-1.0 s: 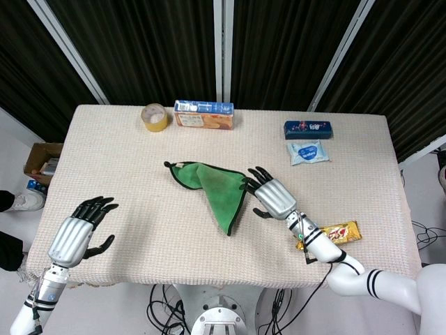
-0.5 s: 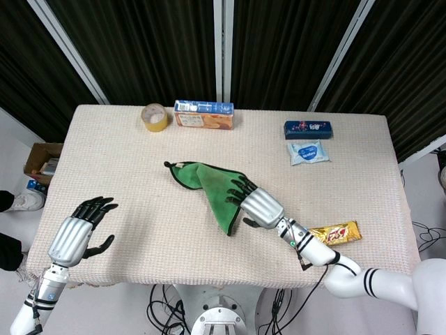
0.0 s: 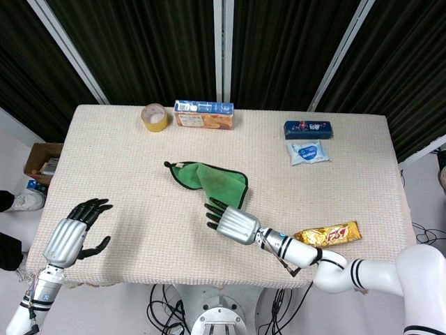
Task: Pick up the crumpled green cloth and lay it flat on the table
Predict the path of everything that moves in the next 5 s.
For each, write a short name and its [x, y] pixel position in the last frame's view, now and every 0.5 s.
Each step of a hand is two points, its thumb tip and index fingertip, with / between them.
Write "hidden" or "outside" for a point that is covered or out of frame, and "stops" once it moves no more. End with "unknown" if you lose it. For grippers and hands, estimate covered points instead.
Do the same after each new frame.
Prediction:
green cloth with black trim: [215, 189] [214, 188] [209, 181] [195, 171] [184, 163] [181, 164] [183, 165] [192, 166] [188, 140] [188, 169] [189, 188]
left robot hand: [109, 237]/[113, 206] [105, 238]/[107, 205] [116, 230]/[117, 198] [149, 218]/[147, 184] [171, 205]/[158, 172] [164, 193]/[154, 170] [156, 193]/[151, 177] [137, 191]/[135, 179] [132, 149]/[127, 140] [138, 190]/[137, 180] [140, 219]/[144, 199]
right robot hand: [224, 232]/[207, 224] [213, 227]/[201, 220] [196, 196]/[190, 186] [182, 152]/[179, 142] [167, 136]/[164, 125] [163, 137]/[160, 126] [165, 138]/[162, 126] [206, 147]/[201, 135] [221, 128]/[219, 116] [224, 178]/[219, 167] [223, 212]/[217, 201]

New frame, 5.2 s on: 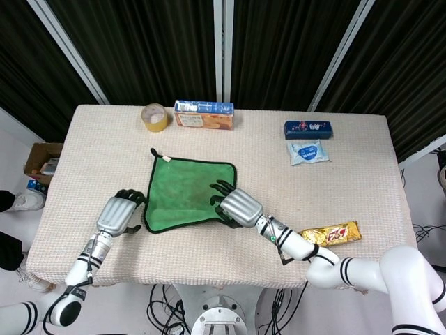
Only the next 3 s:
left robot hand: [140, 227]/[146, 201] [136, 236]/[145, 205] [139, 236]/[146, 214] [149, 235]/[155, 218] [153, 229]/[157, 219] [144, 235]/[148, 224] [117, 228]/[119, 193]
right robot hand: [222, 221]/[215, 210] [239, 232]/[216, 207] [256, 218]/[230, 182] [266, 207]/[246, 166] [269, 204]/[254, 165] [268, 205]/[253, 167] [288, 198]/[277, 160]

